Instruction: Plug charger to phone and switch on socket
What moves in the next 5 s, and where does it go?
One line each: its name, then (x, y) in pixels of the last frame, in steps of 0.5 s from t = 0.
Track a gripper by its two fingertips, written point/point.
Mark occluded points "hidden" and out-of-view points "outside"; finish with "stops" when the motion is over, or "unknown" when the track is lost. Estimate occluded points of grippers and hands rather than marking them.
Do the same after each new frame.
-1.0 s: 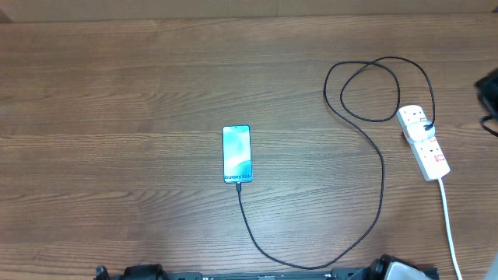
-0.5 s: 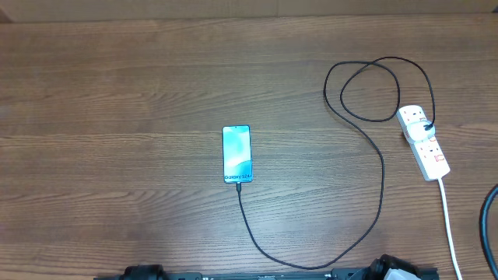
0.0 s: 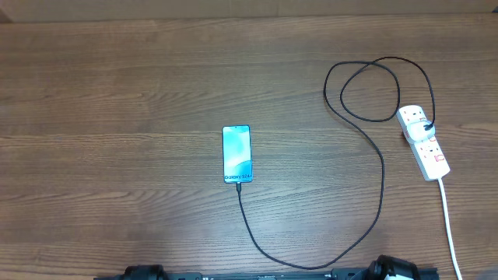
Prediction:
robot's right gripper: outside outside outside outside outside outside (411, 145)/(436, 151) (392, 148)/(416, 164) (393, 149)/(420, 164) (376, 152)/(415, 159) (375, 152)/(415, 159)

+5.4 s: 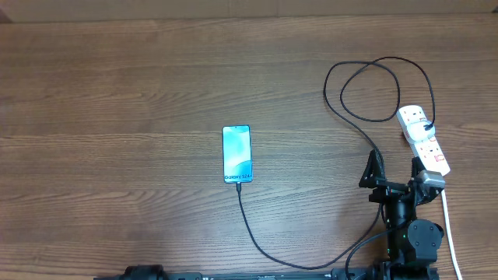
robot's left gripper: outside (73, 243)/(126, 230) (132, 166)/(172, 163) stops

